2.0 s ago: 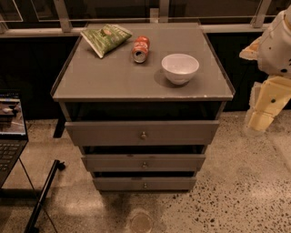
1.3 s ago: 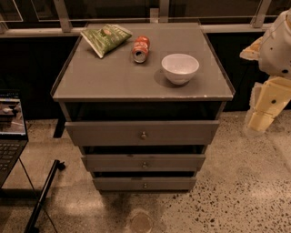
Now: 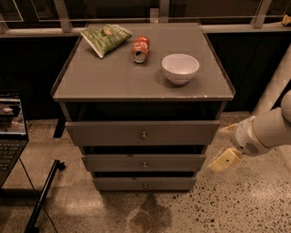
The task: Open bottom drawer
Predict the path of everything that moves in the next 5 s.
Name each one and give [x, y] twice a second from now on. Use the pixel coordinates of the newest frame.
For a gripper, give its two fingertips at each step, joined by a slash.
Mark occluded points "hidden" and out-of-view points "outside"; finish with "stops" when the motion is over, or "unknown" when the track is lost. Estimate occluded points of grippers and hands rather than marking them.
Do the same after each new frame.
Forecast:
robot gripper: [218, 131]/[210, 169] [213, 142]/[209, 159] [211, 147]/[210, 153] [197, 158]/[196, 162] [182, 168]/[182, 171] [172, 174]/[171, 177] [169, 174]/[169, 177] [167, 178]/[167, 181] [164, 185]/[163, 187] [162, 189]/[161, 192] [161, 193]/[160, 195]

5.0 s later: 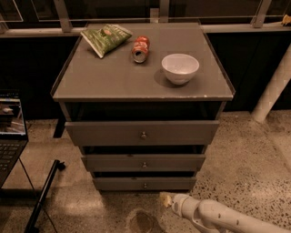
robot gripper: [161, 193]/[160, 195] [159, 196]/[158, 199] [161, 196]/[159, 198] [161, 188]/[160, 190] [163, 183]/[162, 185] [165, 180]/[164, 182] [169, 175]/[167, 177] [170, 173]/[169, 175] [171, 173]/[170, 175] stops

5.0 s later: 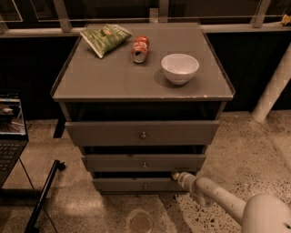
gray wooden drawer: [145, 182] [145, 183] [145, 185] [145, 185] [145, 186] [145, 189] [145, 192] [145, 194] [145, 197] [145, 203] [145, 205]
robot gripper: [173, 172]/[172, 175] [166, 175]/[165, 177] [164, 177]/[163, 180] [164, 178]/[163, 181] [163, 179]/[162, 182] [163, 183]/[162, 186] [165, 188]/[164, 192] [166, 193]/[165, 196] [166, 197]/[165, 200] [166, 203]/[165, 206] [168, 204]/[167, 207]

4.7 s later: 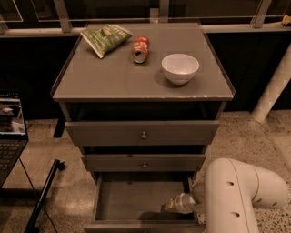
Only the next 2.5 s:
robot gripper: [166, 205]/[165, 208] [169, 203]/[168, 207] [173, 202]/[171, 205] [174, 201]/[173, 204] [172, 200]/[170, 203] [170, 199]/[169, 203]

